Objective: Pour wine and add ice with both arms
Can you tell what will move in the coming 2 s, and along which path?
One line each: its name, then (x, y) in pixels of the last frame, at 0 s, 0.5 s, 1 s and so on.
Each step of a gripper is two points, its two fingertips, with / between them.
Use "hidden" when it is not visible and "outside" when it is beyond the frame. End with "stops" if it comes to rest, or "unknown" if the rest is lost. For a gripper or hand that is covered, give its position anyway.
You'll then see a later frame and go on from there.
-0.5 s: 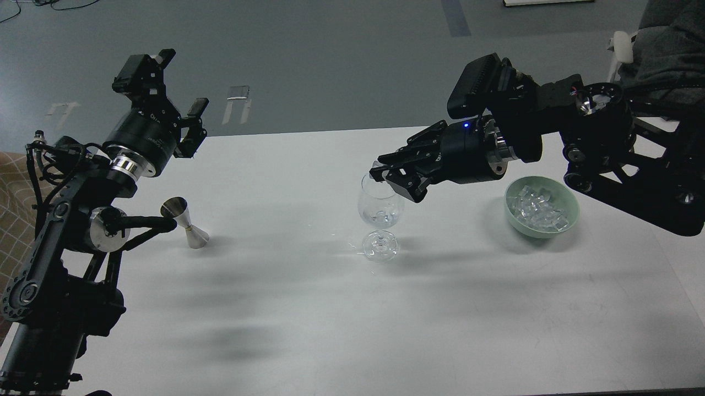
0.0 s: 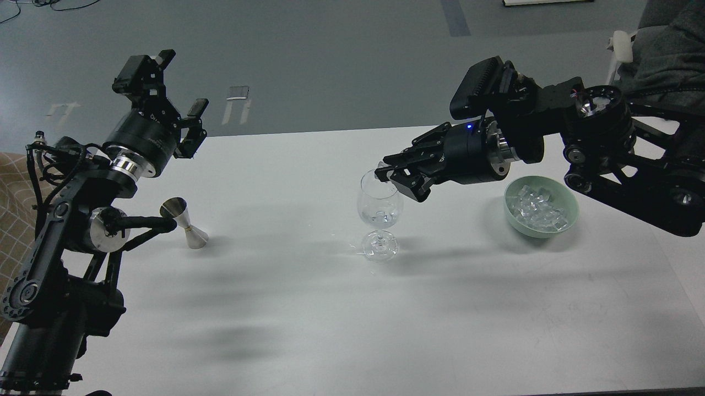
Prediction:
clear ice cube: (382, 167) (380, 212) stops
robot's left gripper: (170, 52)/(201, 97) (169, 53)/(201, 97) (163, 39)/(196, 85) (167, 5)/(196, 57) (186, 7)/(213, 55)
robot's right gripper: (380, 179)/(387, 169) (377, 183)/(390, 162) (389, 23)/(428, 4) outside outside

